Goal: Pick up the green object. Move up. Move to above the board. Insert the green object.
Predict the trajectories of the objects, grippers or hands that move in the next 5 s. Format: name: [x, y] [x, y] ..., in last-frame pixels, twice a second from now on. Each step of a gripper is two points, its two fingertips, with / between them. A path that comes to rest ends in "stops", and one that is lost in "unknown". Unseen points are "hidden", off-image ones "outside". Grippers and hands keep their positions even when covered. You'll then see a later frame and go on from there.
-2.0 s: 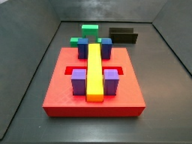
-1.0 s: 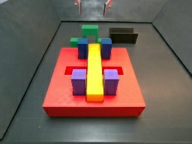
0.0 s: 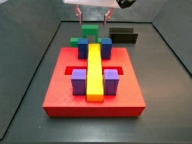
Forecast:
green arch-shaped block: [90, 37] [90, 37] [90, 37] [90, 37] [90, 36] [90, 35] [91, 36] [92, 32] [93, 18] hidden hidden
gripper: [104, 26]/[82, 24] [101, 29]/[80, 27] [100, 31]/[79, 29] [100, 35]/[79, 33] [94, 34]/[85, 33] [95, 33]/[86, 33] [97, 34]/[87, 33] [98, 29]/[88, 28] [97, 3]/[86, 3] outside outside

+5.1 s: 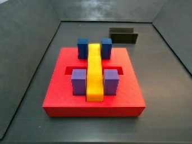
green arch-shaped block: hidden hidden [105, 22] [103, 29] [99, 40] [97, 45] [96, 50] [94, 52] [92, 54] [93, 55] [94, 56]
gripper: outside outside outside [111, 22]/[94, 22] [106, 33]/[90, 33] [103, 38]/[87, 39] [102, 42]/[87, 43] [101, 45]/[86, 46] [99, 49]/[84, 49] [100, 48]/[85, 49] [101, 50]/[87, 51]

